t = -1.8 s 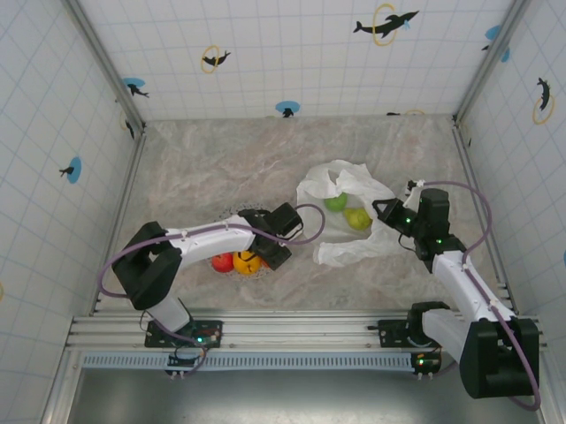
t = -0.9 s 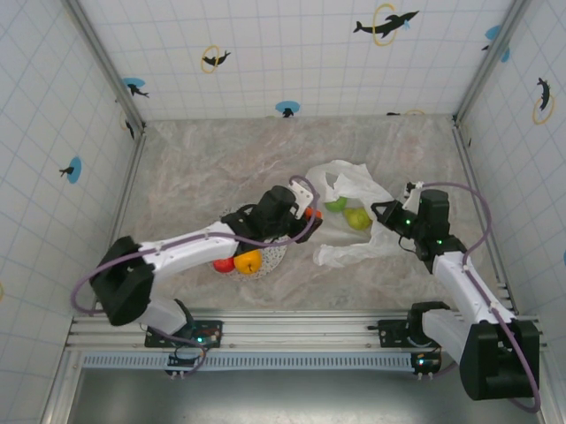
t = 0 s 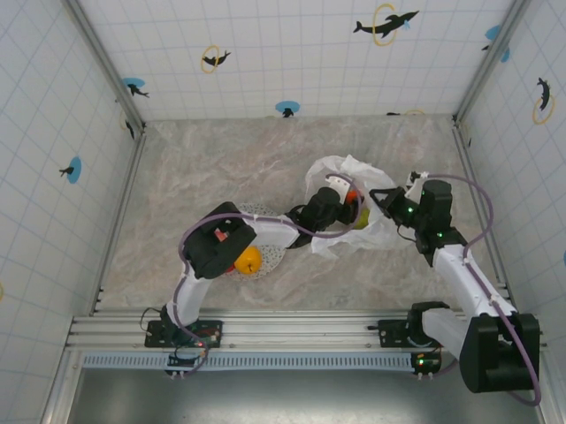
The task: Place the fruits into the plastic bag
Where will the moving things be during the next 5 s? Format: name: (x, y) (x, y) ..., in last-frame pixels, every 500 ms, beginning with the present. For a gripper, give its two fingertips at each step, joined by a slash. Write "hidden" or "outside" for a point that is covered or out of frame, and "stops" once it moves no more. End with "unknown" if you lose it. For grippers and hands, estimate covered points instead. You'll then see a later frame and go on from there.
robot's left gripper: (346, 192)/(363, 200) (347, 187)/(369, 197) (343, 186)/(367, 198) (341, 204)/(352, 210) (351, 198)/(362, 205) (327, 210)/(343, 220) (287, 217)/(307, 228) (239, 239)/(269, 246) (234, 254)/(264, 263) (243, 253)/(271, 264) (245, 255)/(269, 265)

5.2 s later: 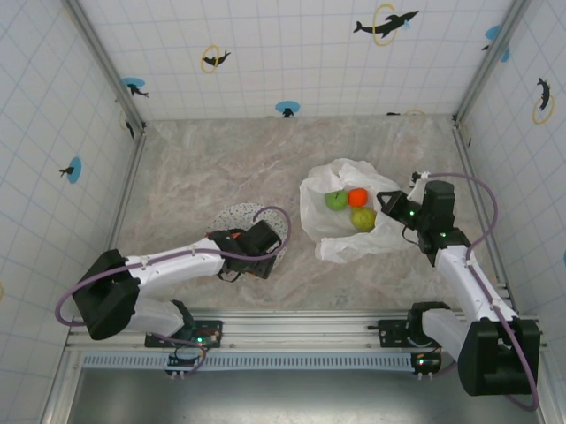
green apple: (336, 200) (336, 200) (341, 196) (346, 192) (348, 191) (344, 192) (342, 193) (340, 196) (338, 199) (335, 201) (330, 202)
small dark-orange tangerine: (357, 197) (357, 197) (359, 196) (361, 196) (362, 195) (363, 194) (362, 194) (361, 197) (360, 200) (356, 206) (351, 215)
large yellow-orange fruit: (249, 261) (289, 226) (315, 217) (340, 208) (347, 207) (342, 216) (341, 219) (344, 218) (348, 218) (350, 214) (351, 209)
robot's left gripper: (246, 254)/(268, 264) (278, 224)/(299, 234) (323, 211)/(342, 222) (334, 207)/(354, 217) (337, 199)/(359, 210) (327, 200)/(351, 212) (310, 217)/(332, 228) (296, 223)/(318, 228) (327, 232)/(327, 232) (334, 209)/(334, 209) (321, 212)/(321, 212)
robot's right gripper: (378, 194)/(378, 194) (376, 196)/(376, 196) (372, 194)/(372, 194) (372, 191)/(372, 191) (372, 191)/(372, 191) (373, 192)/(373, 192) (373, 193)/(373, 193) (373, 193)/(373, 193) (374, 195)/(374, 195) (393, 175)/(393, 175) (379, 183)/(379, 183)

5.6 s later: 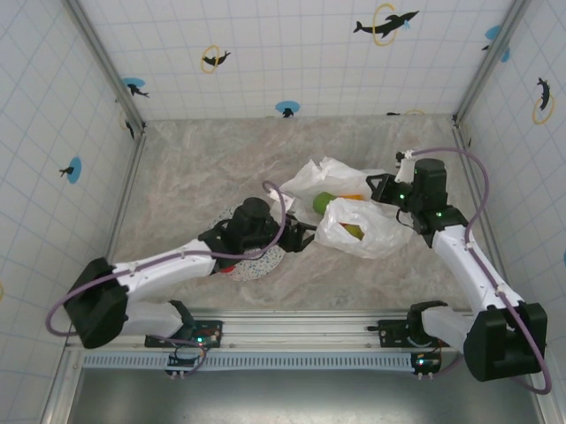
white plastic bag: (347, 208) (342, 214) (341, 214) (341, 216) (341, 216) (341, 216) (345, 216) (346, 216) (345, 217) (341, 217) (339, 218)
small dark-orange tangerine: (346, 224) (356, 244) hidden (356, 245) (356, 245) (356, 246) (356, 246) hidden hidden hidden hidden
red apple: (224, 261) (224, 261) (224, 261) (224, 261) (227, 257) (246, 234) (301, 216) (325, 218) (328, 228) stops
robot's left gripper: (305, 222)/(320, 231) (234, 213)/(262, 216) (206, 250)/(236, 245) (214, 261)/(235, 257) (216, 261)/(232, 258) (237, 232)/(251, 230) (304, 208)/(317, 211) (325, 213)/(341, 219) (324, 210)/(345, 218) (298, 208)/(317, 215) (253, 209)/(275, 213)
robot's right gripper: (367, 179)/(367, 179) (359, 187)/(359, 187) (360, 187)/(360, 187) (362, 187)/(362, 187) (362, 190)/(362, 190) stops

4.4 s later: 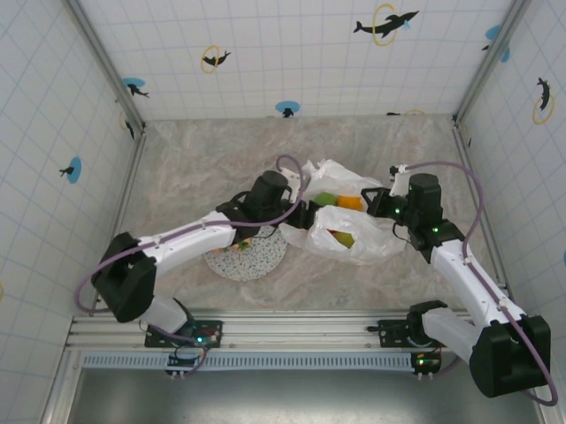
red-yellow fruit with green leaves: (217, 242) (217, 242) (217, 242) (217, 242) hidden hidden hidden hidden (303, 218) (337, 217) (337, 226)
robot's left gripper: (306, 205)/(326, 212) (269, 209)/(288, 214) (195, 229)/(222, 222) (197, 242)/(224, 234) (206, 245)/(229, 239) (207, 247)/(229, 241) (208, 243)/(226, 239) (218, 222)/(236, 219) (301, 223)/(317, 231) (327, 223)/(342, 231) (323, 215)/(345, 227)

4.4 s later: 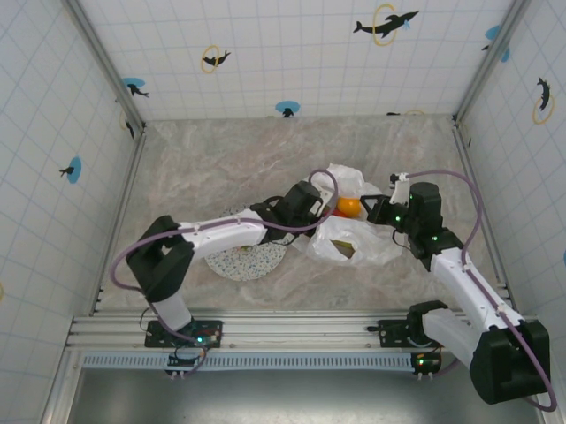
red-yellow fruit with green leaves: (337, 216) (337, 225) (338, 234) (338, 243) stops
red-yellow fruit with green leaves: (241, 239) (241, 239) (241, 239) (241, 239) (241, 239) (241, 239) hidden hidden (249, 208) (287, 216) (327, 217)
robot's left gripper: (323, 221)/(339, 229) (325, 218)/(346, 228) (307, 212)/(329, 224) (286, 213)/(306, 223) (219, 222)/(244, 218) (231, 246)/(255, 241) (239, 240)/(264, 238) (243, 235)/(262, 235) (241, 219)/(258, 219) (277, 214)/(290, 218) (320, 221)/(334, 229)

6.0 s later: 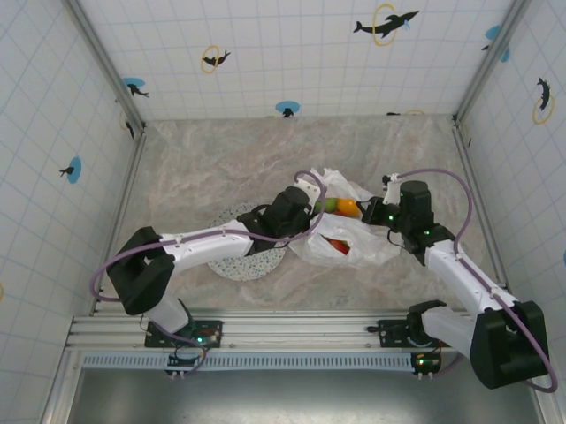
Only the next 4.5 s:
white plastic bag: (342, 222) (341, 222) (339, 223) (337, 223) (338, 223) (341, 209) (337, 201) (328, 197) (322, 196) (320, 196)
green apple: (325, 206) (325, 206) (324, 206) (324, 206) (324, 206) (323, 202) (313, 196) hidden hidden hidden
red-yellow fruit with green leaves: (335, 220) (336, 220) (336, 220) (336, 221) (336, 221) hidden hidden (330, 204) (327, 204) (321, 201)
robot's left gripper: (316, 209)/(337, 218) (304, 209)/(328, 222) (284, 209)/(309, 221) (269, 225)/(290, 227) (289, 239)/(295, 239) (302, 218)/(302, 218) (301, 181)/(301, 181) (289, 180)/(289, 180) (281, 172)/(281, 172) (269, 173)/(285, 171)
robot's right gripper: (356, 202)/(356, 202) (357, 202)/(357, 202) (357, 202)/(357, 202) (357, 202)/(357, 202) (356, 202)/(356, 202) (358, 192)/(358, 192) (369, 187)/(369, 187) (368, 186)/(368, 186) (364, 192)/(364, 192) (367, 176)/(378, 180)

